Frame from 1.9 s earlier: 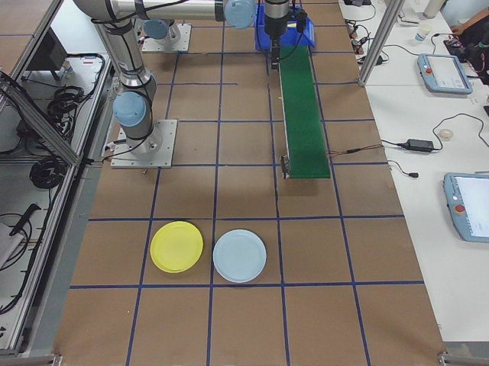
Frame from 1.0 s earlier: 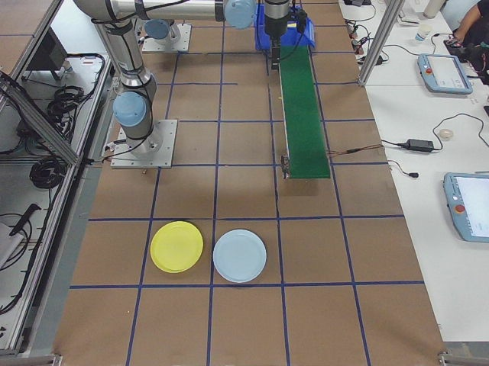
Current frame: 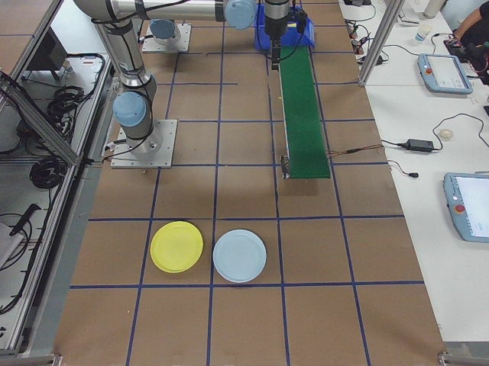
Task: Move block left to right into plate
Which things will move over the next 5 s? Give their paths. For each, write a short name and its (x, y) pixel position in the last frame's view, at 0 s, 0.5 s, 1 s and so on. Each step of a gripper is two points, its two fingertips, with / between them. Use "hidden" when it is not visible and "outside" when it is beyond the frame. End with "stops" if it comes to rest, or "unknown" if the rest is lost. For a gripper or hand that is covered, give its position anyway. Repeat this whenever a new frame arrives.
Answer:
purple block: hidden hidden hidden hidden hidden hidden hidden (293, 32) (293, 41) (292, 48) (292, 53)
robot's left gripper: (275, 3)/(275, 12) (271, 13)/(272, 23) (272, 21)/(274, 29) (273, 29)/(273, 29) (280, 15)/(280, 16) (288, 2)/(288, 2) (294, 18)/(295, 18) (296, 33)/(296, 34) (294, 35)/(295, 45) (295, 34)/(294, 44) (303, 17)/(304, 27)

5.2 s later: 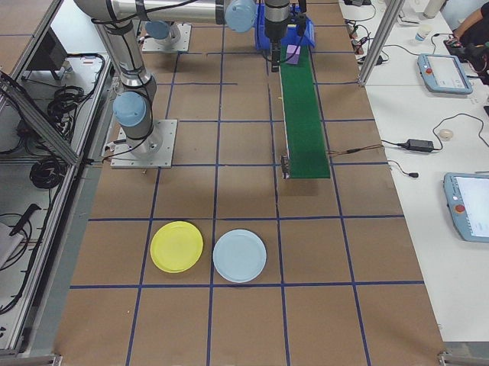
purple block: (293, 54) (293, 59) (294, 64) (294, 68) (295, 72) hidden hidden hidden hidden hidden hidden
yellow block: hidden hidden hidden hidden hidden hidden (293, 14) (293, 20) (294, 33) (294, 43) (295, 48)
robot's left gripper: (304, 10)/(306, 20) (300, 13)/(302, 22) (297, 21)/(301, 30) (295, 26)/(299, 34) (295, 31)/(296, 34) (297, 23)/(297, 25) (294, 8)/(295, 10) (294, 17)/(295, 20) (295, 34)/(296, 39) (297, 35)/(297, 45) (295, 17)/(296, 27)
robot's right gripper: (274, 56)/(275, 72) (270, 64)/(270, 79) (270, 71)/(270, 86) (279, 74)/(280, 89) (281, 81)/(282, 96) (292, 90)/(292, 107) (301, 104)/(302, 124) (303, 104)/(303, 125) (303, 103)/(303, 125) (304, 103)/(303, 124) (308, 102)/(305, 124)

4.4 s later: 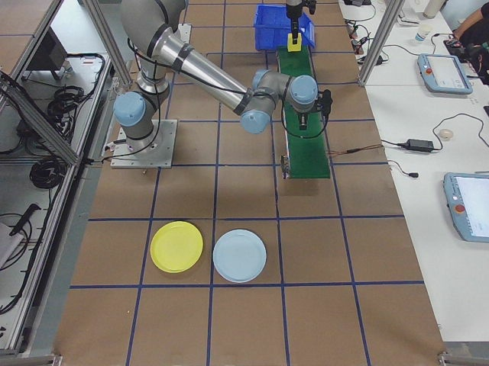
purple block: hidden hidden hidden (300, 113) (300, 117) (300, 122) (301, 126) (303, 132) (297, 150) (277, 194) (259, 233)
yellow block: (294, 42) (295, 47) (296, 52) (296, 56) (297, 61) (298, 66) (298, 71) (299, 75) (300, 80) (300, 85) (301, 90)
robot's left gripper: (296, 35)/(297, 45) (297, 24)/(298, 34) outside/(286, 6) outside outside stops
robot's right gripper: (303, 103)/(303, 124) (307, 102)/(305, 124) (309, 102)/(306, 124) (310, 103)/(307, 124) (309, 106)/(305, 127) (307, 109)/(304, 129) (304, 115)/(302, 132) (302, 123)/(302, 133) (304, 140)/(305, 150) (286, 192)/(289, 203) (252, 232)/(253, 245)

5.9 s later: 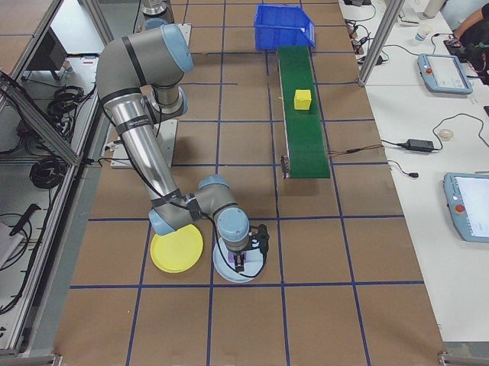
yellow block: (303, 100) hidden hidden hidden (306, 124) (306, 127) (306, 131) (306, 135) (288, 162) (268, 191) (244, 219)
robot's right gripper: (239, 240)/(240, 266) (254, 229)/(257, 254) (297, 177)/(300, 198) (313, 133)/(317, 153) (315, 114)/(314, 134) (311, 116)/(312, 136) (306, 122)/(308, 139) (307, 132)/(308, 140) (306, 159)/(308, 167) (262, 206)/(265, 215) (196, 238)/(197, 249)

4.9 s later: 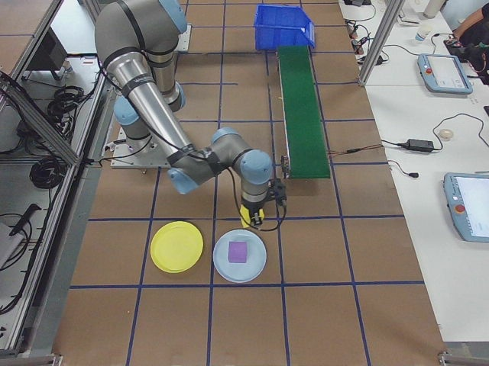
yellow block: (251, 216) (205, 233) (175, 243) stops
robot's right gripper: (205, 235)/(207, 245) (173, 238)/(173, 253) (173, 231)/(172, 252) (174, 232)/(173, 253) (175, 236)/(173, 260) (199, 230)/(197, 258) (223, 181)/(222, 206) (235, 143)/(239, 164) (252, 94)/(255, 112) (274, 55)/(272, 71) (273, 49)/(269, 63)

